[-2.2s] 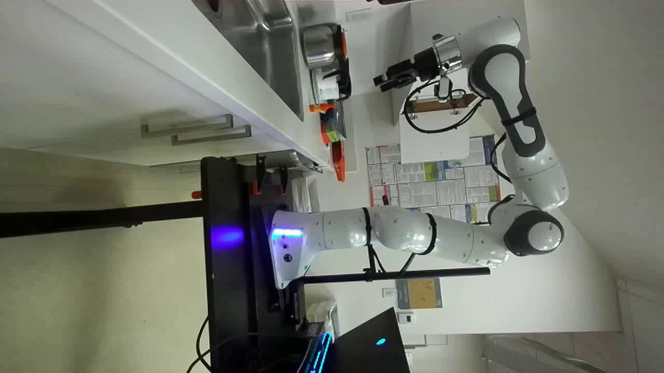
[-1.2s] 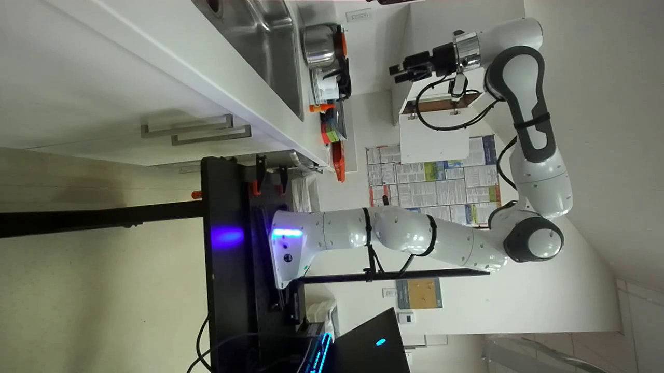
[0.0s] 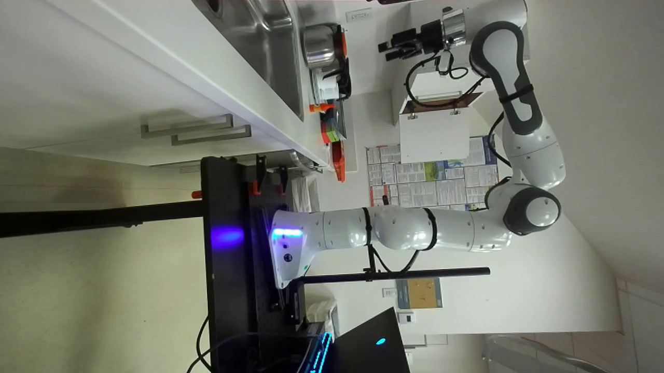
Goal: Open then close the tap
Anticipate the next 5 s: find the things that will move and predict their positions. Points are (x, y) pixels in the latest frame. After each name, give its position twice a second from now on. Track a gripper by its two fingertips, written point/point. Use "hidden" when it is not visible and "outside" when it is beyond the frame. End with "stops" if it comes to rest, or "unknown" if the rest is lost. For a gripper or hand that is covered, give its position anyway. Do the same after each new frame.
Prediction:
black two-finger gripper: (379, 48)/(386, 57) (383, 24)/(390, 35) (381, 0)/(389, 9) outside outside outside outside outside outside outside outside

